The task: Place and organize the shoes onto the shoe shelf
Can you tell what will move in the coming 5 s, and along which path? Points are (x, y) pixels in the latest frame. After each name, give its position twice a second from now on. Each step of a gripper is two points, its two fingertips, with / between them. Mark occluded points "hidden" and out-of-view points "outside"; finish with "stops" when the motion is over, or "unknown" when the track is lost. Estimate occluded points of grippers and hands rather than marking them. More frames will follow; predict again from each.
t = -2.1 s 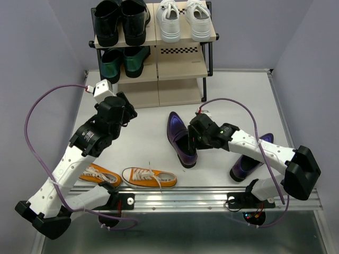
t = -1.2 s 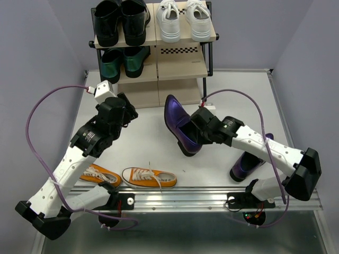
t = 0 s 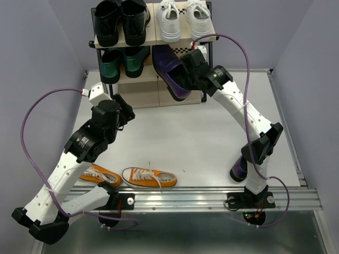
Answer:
purple loafer: (171, 71) (172, 66) (172, 62) (171, 60) (171, 60) (171, 60) (171, 60) (171, 60) (171, 59) (172, 58) (172, 56)
robot's left gripper: (118, 113)/(131, 107) (116, 114)/(129, 108) (115, 115)/(128, 109) (113, 117)/(126, 111) stops
robot's right gripper: (191, 83)/(191, 83) (190, 79)/(190, 79) (189, 74)/(189, 74) (186, 70)/(187, 71) (177, 58)/(189, 63) (174, 63)/(193, 69) (172, 76)/(191, 76) (168, 82)/(185, 78) (167, 74)/(182, 72) (168, 71)/(183, 72) (166, 68)/(183, 70)

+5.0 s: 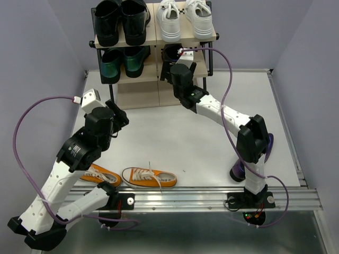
purple loafer: (251, 158) (251, 158) (251, 158) (251, 158) (247, 157) (216, 146) (190, 148) (187, 151) (187, 151) (189, 142) (198, 115)
robot's left gripper: (112, 118)/(124, 112) (112, 118)/(125, 112) (113, 118)/(126, 112) (117, 119)/(130, 113) (121, 117)/(133, 112) stops
robot's right gripper: (166, 68)/(183, 70) (173, 74)/(192, 76) (209, 106)/(228, 111) (228, 143)/(244, 155) (231, 159)/(241, 166) (204, 158)/(204, 158) (177, 169)/(193, 159) (195, 145)/(212, 145) (200, 163)/(211, 163) (208, 159)/(208, 159) (220, 129)/(220, 129)

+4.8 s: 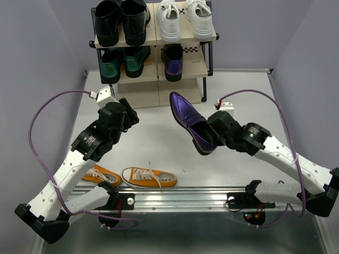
purple loafer: (194, 124) (205, 99) (206, 79) (201, 66) (199, 62) (197, 60) stops
robot's left gripper: (123, 117)/(135, 112) (122, 117)/(135, 112) (121, 117)/(134, 112) (120, 118)/(132, 112) (118, 119)/(131, 113) stops
robot's right gripper: (214, 137)/(214, 137) (227, 114)/(227, 114) (225, 94)/(225, 94) (217, 77)/(217, 77) (214, 73)/(214, 73) (211, 70)/(211, 70) (208, 68)/(208, 68) (201, 54)/(212, 60) (199, 61)/(216, 67) (200, 81)/(216, 84) (196, 91)/(212, 94)

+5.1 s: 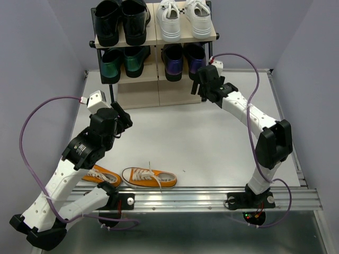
orange sneaker: (149, 178) (149, 178) (149, 178) (149, 178) (150, 176) (156, 160) (167, 138) (171, 132) (171, 135) stops
robot's left gripper: (116, 120)/(129, 114) (116, 120)/(129, 114) (117, 120)/(130, 114) (116, 120)/(128, 114) (117, 120)/(129, 114) (116, 120)/(129, 114) (117, 120)/(129, 114) (117, 120)/(129, 114) (121, 119)/(133, 113) (123, 118)/(136, 112) (125, 118)/(137, 112)
robot's right gripper: (196, 89)/(211, 92) (195, 79)/(210, 82) (193, 103)/(209, 104) (168, 165)/(181, 154) (166, 178)/(173, 171) (171, 169)/(171, 169) (187, 146)/(187, 146) (184, 144)/(184, 144) (178, 143)/(186, 144) (177, 143)/(188, 144) (180, 144)/(184, 144)

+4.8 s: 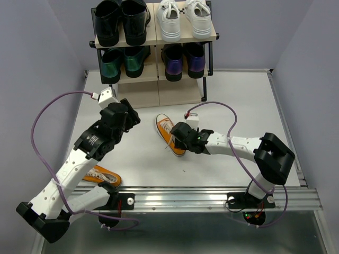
orange sneaker: (171, 135) (172, 135) (176, 112) (177, 98) (172, 93) stops
orange sneaker: (96, 174) (96, 174) (96, 174) (96, 174) (96, 174) (96, 174) (96, 174) (96, 174) (96, 174) (121, 165) (158, 157)
robot's left gripper: (125, 118)/(137, 113) (125, 118)/(137, 112) (120, 119)/(132, 113) (118, 121)/(130, 115) (115, 124)/(127, 118) (112, 127)/(123, 121) (115, 132)/(127, 125) (102, 123)/(115, 115) (96, 121)/(109, 113) (99, 122)/(112, 115) (103, 121)/(115, 114)
robot's right gripper: (177, 143)/(187, 144) (185, 144)/(185, 144) (190, 122)/(190, 122) (184, 105)/(184, 105) (178, 101)/(178, 101) (172, 95)/(180, 100) (167, 107)/(179, 111) (129, 164)/(143, 157) (110, 177)/(122, 170) (123, 170)/(123, 170) (180, 153)/(180, 153)

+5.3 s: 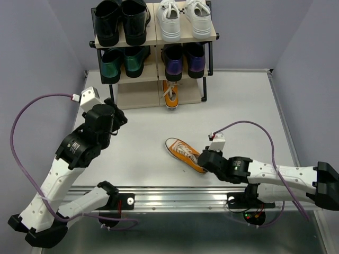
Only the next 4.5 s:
orange sneaker: (186, 155) (188, 157) (189, 156) (191, 153) (207, 119) (194, 112) (190, 107) (190, 98) (191, 95) (191, 95)
robot's left gripper: (109, 118)/(122, 111) (115, 117)/(127, 111) (116, 118)/(128, 112) (118, 118)/(131, 112) (119, 118)/(131, 112) (118, 118)/(131, 112) (118, 118)/(130, 112) (115, 119)/(128, 114) (113, 121)/(125, 115) (113, 122)/(125, 116)
robot's right gripper: (203, 159)/(203, 159) (197, 161)/(205, 160) (199, 163)/(206, 163) (207, 157)/(207, 157) (212, 130)/(212, 130) (203, 120)/(203, 120) (199, 112)/(199, 112) (199, 103)/(199, 103) (197, 101)/(198, 101) (194, 98)/(203, 101)

